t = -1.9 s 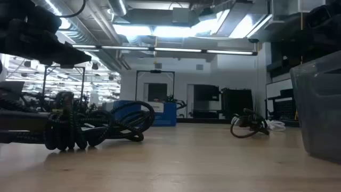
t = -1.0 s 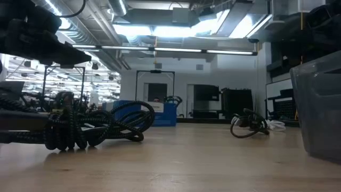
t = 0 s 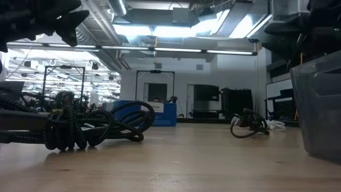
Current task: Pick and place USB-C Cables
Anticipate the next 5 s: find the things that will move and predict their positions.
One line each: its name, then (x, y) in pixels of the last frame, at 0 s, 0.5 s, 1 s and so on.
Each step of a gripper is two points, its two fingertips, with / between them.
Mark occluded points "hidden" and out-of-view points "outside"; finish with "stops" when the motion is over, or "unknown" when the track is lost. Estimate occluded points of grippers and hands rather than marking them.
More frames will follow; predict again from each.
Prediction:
robot's left gripper: (90, 13)/(83, 4) (94, 14)/(88, 7) (96, 19)/(91, 12) (99, 27)/(96, 20) (121, 36)/(119, 31) (63, 51)/(49, 41) (9, 111)/outside (7, 142)/outside (56, 97)/(53, 97) (227, 26)/(227, 24) outside
robot's right gripper: (268, 32)/(265, 45) outside/(268, 2) (234, 30)/(242, 34) (223, 66)/(231, 70) (230, 71)/(238, 73) (232, 73)/(240, 74) (232, 73)/(240, 75) (233, 74)/(240, 75) (229, 71)/(235, 75) outside outside

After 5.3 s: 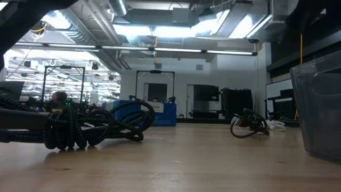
robot's left gripper: outside outside outside (163, 77)/(165, 74) (152, 62)/(154, 61) (125, 61)/(127, 65) (92, 74)/(95, 75) (122, 76)/(124, 73) stops
robot's right gripper: outside outside (276, 9)/(278, 17) (253, 51)/(260, 56) (232, 75)/(240, 79) (229, 88)/(237, 91) (216, 80)/(223, 86) (223, 91)/(227, 91) (242, 106)/(241, 104) (233, 116)/(237, 114) (233, 116)/(239, 114)

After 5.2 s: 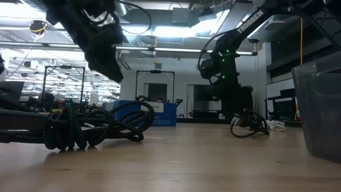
white coiled cable: (241, 121) (241, 121) (241, 121) (240, 121) (240, 121) (236, 121) (225, 120) (233, 97) (282, 62) (322, 42) hidden
robot's left gripper: (121, 82)/(123, 80) (119, 90)/(120, 88) (118, 89)/(118, 87) (118, 89)/(119, 86) (118, 89)/(119, 86) (118, 89)/(119, 86) (118, 89)/(119, 87) (119, 89)/(120, 87) (119, 89)/(121, 87) (120, 88)/(122, 87) (121, 88)/(123, 86)
robot's right gripper: (230, 117)/(239, 116) (224, 116)/(236, 116) (231, 129)/(244, 130) (221, 124)/(233, 126) (232, 128)/(237, 129) (242, 130)/(243, 130) (236, 132)/(237, 132) (252, 107)/(253, 106) (313, 75)/(313, 74) outside outside

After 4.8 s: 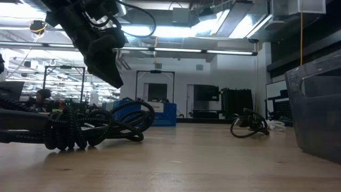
white coiled cable: (273, 125) (273, 125) (273, 125) (273, 125) (273, 125) (273, 125) (270, 124) (244, 90) (212, 48) hidden hidden
robot's left gripper: (121, 87)/(123, 86) (120, 88)/(123, 86) (121, 87)/(123, 86) (121, 87)/(123, 86) (120, 87)/(123, 86) (120, 87)/(123, 86) (120, 87)/(123, 86) (125, 81)/(128, 78) (158, 47)/(161, 39) (188, 38)/(190, 28) (245, 22)/(248, 11)
robot's right gripper: outside (321, 59)/(317, 56) (303, 96)/(292, 94) (279, 92)/(272, 88) (268, 91)/(273, 86) (271, 121)/(280, 120) (272, 139)/(282, 139) (243, 113)/(244, 113) (218, 58)/(218, 58) (281, 52)/(281, 54) outside

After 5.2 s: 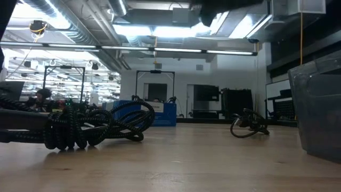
robot's left gripper: outside outside outside outside outside outside outside outside (169, 32)/(171, 28) (136, 24)/(136, 18) (131, 46)/(131, 41)
robot's right gripper: outside outside outside outside outside outside (322, 20)/(310, 37) (250, 31)/(255, 33) (239, 58)/(246, 56) (250, 85)/(249, 88) (250, 100)/(238, 98)

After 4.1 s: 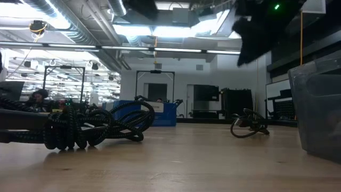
black braided cable bundle: (75, 125) (75, 125) (75, 125) (75, 125) (75, 125) (75, 125) (75, 125) (75, 125) (75, 125) (75, 125) (83, 124)
black coiled cable: (249, 123) (250, 123) (250, 124) (256, 114) (282, 64) (298, 35) hidden hidden hidden hidden hidden
robot's left gripper: (159, 20)/(160, 16) (136, 30)/(136, 25) (130, 45)/(130, 40) (130, 44)/(130, 39) (133, 43)/(134, 38) (133, 42)/(134, 37) (134, 41)/(135, 36) (135, 39)/(138, 32) (147, 43)/(153, 28) (87, 71)/(97, 59) (73, 107)/(84, 100)
robot's right gripper: (239, 68)/(247, 66) (249, 83)/(243, 85) (254, 110)/(241, 107) (265, 149)/(253, 144) (280, 100)/(277, 99) outside outside (256, 33)/(258, 34) (270, 53)/(275, 50) (273, 65)/(277, 60) (281, 80)/(285, 74)

